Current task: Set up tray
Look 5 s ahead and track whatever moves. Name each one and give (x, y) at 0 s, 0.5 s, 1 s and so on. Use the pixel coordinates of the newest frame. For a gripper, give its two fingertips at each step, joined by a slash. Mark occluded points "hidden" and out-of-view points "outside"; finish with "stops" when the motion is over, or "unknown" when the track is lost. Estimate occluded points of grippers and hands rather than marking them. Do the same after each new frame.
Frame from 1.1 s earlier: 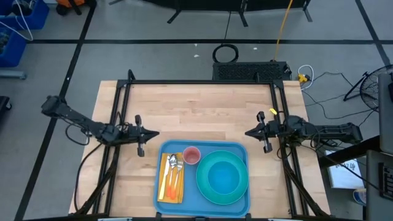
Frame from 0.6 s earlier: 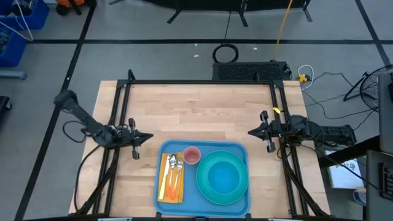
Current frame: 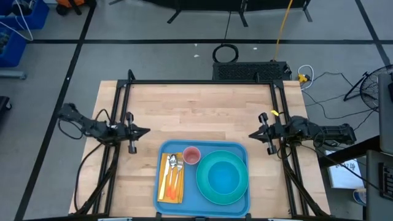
robot's left gripper: (150, 130)/(150, 130) (152, 130)/(152, 130) (154, 135)/(154, 135) stops

